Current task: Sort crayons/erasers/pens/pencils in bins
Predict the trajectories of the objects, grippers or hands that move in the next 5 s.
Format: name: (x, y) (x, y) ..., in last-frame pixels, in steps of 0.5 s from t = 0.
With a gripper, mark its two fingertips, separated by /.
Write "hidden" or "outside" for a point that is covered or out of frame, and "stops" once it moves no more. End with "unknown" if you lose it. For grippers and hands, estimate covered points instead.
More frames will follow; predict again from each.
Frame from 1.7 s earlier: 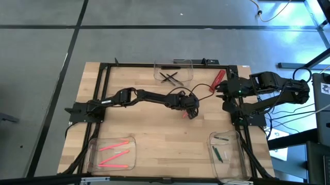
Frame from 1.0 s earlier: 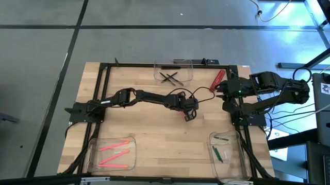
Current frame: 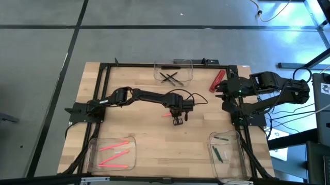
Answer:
pink pen: (175, 113) (175, 113) (174, 113) (172, 113) (169, 112) (164, 113) (153, 119) (132, 134) (107, 149) (112, 155) (115, 164)
robot's left gripper: (176, 114)/(176, 114) (175, 113)/(176, 115) (175, 112)/(176, 113) (175, 113)/(175, 113) (169, 112)/(169, 112) (167, 111)/(167, 111) (154, 116)/(154, 116) (136, 133)/(136, 133) (112, 148)/(112, 148) (115, 155)/(115, 155) (115, 152)/(115, 155)
robot's right gripper: (215, 96)/(216, 92) (215, 96)/(216, 92) (215, 96)/(216, 92) (215, 96)/(216, 92) (215, 96)/(216, 92) (215, 96)/(216, 92) (214, 99)/(215, 95) (210, 106)/(209, 102) stops

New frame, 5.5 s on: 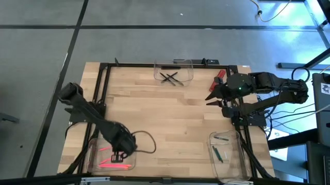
robot's left gripper: (118, 150)/(118, 151) (134, 122)/(134, 122) (135, 110)/(135, 110) (133, 102)/(133, 102) (130, 101)/(130, 101) (131, 104)/(131, 104) (131, 99)/(131, 99) stops
robot's right gripper: (206, 105)/(205, 100) (212, 98)/(212, 98) (216, 104)/(216, 104) (219, 107)/(219, 107) (217, 108)/(217, 108) (209, 111)/(209, 111) (206, 110)/(206, 110) (211, 120)/(211, 119) (219, 129)/(218, 128) stops

